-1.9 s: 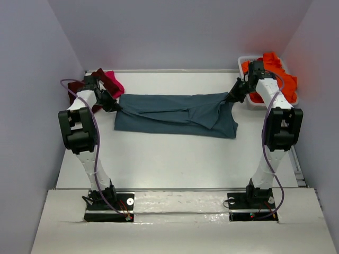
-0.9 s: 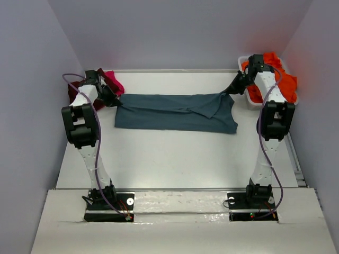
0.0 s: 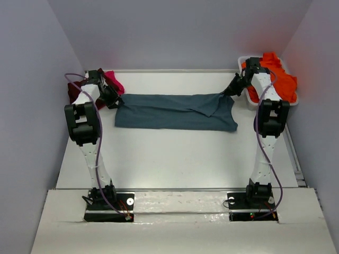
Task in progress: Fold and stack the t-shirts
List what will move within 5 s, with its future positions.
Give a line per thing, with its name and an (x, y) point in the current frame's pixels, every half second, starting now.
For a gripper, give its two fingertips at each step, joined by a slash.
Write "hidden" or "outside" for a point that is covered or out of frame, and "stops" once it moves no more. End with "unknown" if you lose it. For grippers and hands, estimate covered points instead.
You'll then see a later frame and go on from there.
robot's left gripper: (119, 107)/(124, 103) (118, 107)/(126, 100) (147, 101)/(157, 99) (152, 100)/(162, 97) (151, 101)/(161, 98) (151, 102)/(161, 99) (151, 102)/(161, 100) (151, 102)/(161, 100) stops
robot's right gripper: (222, 94)/(222, 94) (222, 93)/(222, 93) (218, 88)/(225, 96) (218, 100)/(223, 106) (205, 107)/(211, 111) (205, 115)/(211, 119) (206, 114)/(207, 115) (205, 104)/(206, 104) (202, 95)/(202, 95) (198, 93)/(199, 93) (196, 86)/(196, 87)

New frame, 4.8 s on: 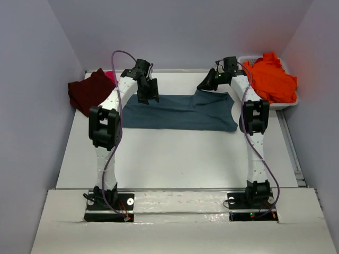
robot's left gripper: (149, 103)/(159, 102) (149, 104)/(158, 102) (150, 104)/(160, 102) (150, 106)/(159, 104) (150, 106)/(159, 105) (150, 106)/(159, 104) (150, 106)/(159, 104) (150, 106)/(159, 104) (150, 106)/(159, 104) (147, 108)/(157, 107) (138, 111)/(148, 110)
robot's right gripper: (197, 88)/(197, 88) (194, 87)/(194, 88) (195, 93)/(198, 95) (198, 93)/(203, 96) (199, 89)/(203, 92) (196, 92)/(200, 95) (192, 93)/(196, 95) (190, 97)/(191, 98) (185, 94)/(190, 98) (192, 78)/(198, 81) (195, 99)/(202, 103)

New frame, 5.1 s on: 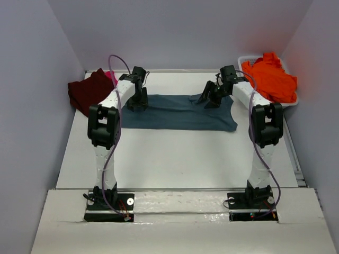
blue-grey t-shirt: (177, 112) (177, 112) (177, 112) (177, 112) (177, 112) (174, 114) (174, 122) (175, 129) stops
robot's left gripper: (134, 111)/(144, 110) (125, 103)/(135, 102) (132, 104)/(141, 103) (136, 114)/(145, 112) (136, 116)/(145, 113) (139, 127)/(147, 124) (153, 148)/(161, 146) (158, 156)/(167, 154) (153, 147)/(163, 146) (164, 133)/(173, 133) (181, 130)/(189, 131)
robot's right gripper: (197, 103)/(204, 107) (207, 113)/(216, 118) (209, 122)/(217, 126) (209, 126)/(217, 131) (210, 124)/(218, 129) (211, 110)/(218, 114) (206, 102)/(214, 106) (204, 101)/(212, 106) (205, 103)/(213, 107) (205, 99)/(213, 104) (202, 101)/(210, 106)

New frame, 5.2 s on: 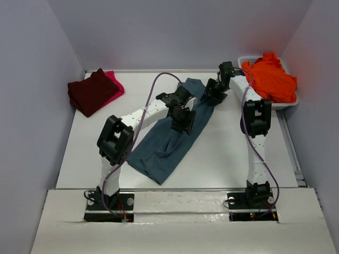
robot's left gripper: (183, 133)/(191, 135) (176, 144)/(184, 146) (163, 140)/(172, 141) (160, 141)/(169, 142) (155, 147)/(164, 148) (152, 158)/(161, 159) (148, 165)/(157, 165) (147, 151)/(156, 151) (143, 161)/(153, 161) (143, 168)/(152, 168) (143, 165)/(152, 165)
robot's right gripper: (201, 100)/(209, 105) (200, 100)/(208, 104) (201, 100)/(208, 104) (202, 100)/(209, 104) (202, 94)/(209, 100) (199, 89)/(206, 99) stops

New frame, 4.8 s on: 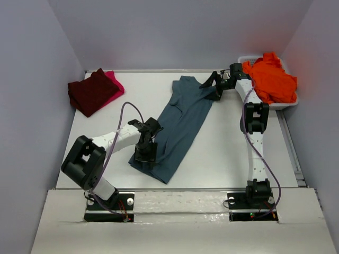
robot's left gripper: (142, 168)/(152, 168) (143, 162)/(153, 163) (149, 164)/(149, 164) (148, 168)/(148, 168) (146, 171)/(150, 171) (141, 160)/(154, 160) (171, 112)/(182, 114) (170, 96)/(179, 96) (182, 95)/(189, 96) (190, 110)/(195, 109) (188, 111)/(193, 110)
robot's right gripper: (199, 89)/(205, 99) (200, 89)/(205, 99) (200, 89)/(205, 99) (200, 89)/(205, 99) (199, 89)/(205, 99) (200, 89)/(207, 99) (200, 95)/(210, 105) (182, 122)/(194, 130) (169, 145)/(183, 150) (163, 154)/(177, 158) (157, 166)/(172, 168)

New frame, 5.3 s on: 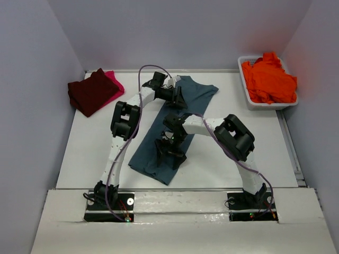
blue-grey t-shirt: (173, 129) (170, 128) (169, 127) (168, 126) (167, 125) stops
robot's left gripper: (181, 109)/(187, 107) (170, 106)/(176, 103) (166, 105)/(172, 102) (163, 100)/(169, 98) (160, 100)/(168, 97) (154, 99)/(165, 97) (145, 148)/(156, 144) (141, 165)/(152, 159) (142, 176)/(152, 168) (144, 179)/(154, 170) (144, 176)/(154, 167)
robot's right gripper: (158, 167)/(174, 169) (165, 168)/(180, 171) (173, 163)/(188, 167) (175, 161)/(191, 163) (173, 155)/(188, 156) (174, 156)/(188, 159) (179, 166)/(193, 172) (180, 169)/(192, 177) (181, 168)/(193, 176) (185, 164)/(198, 171) (179, 162)/(190, 170)

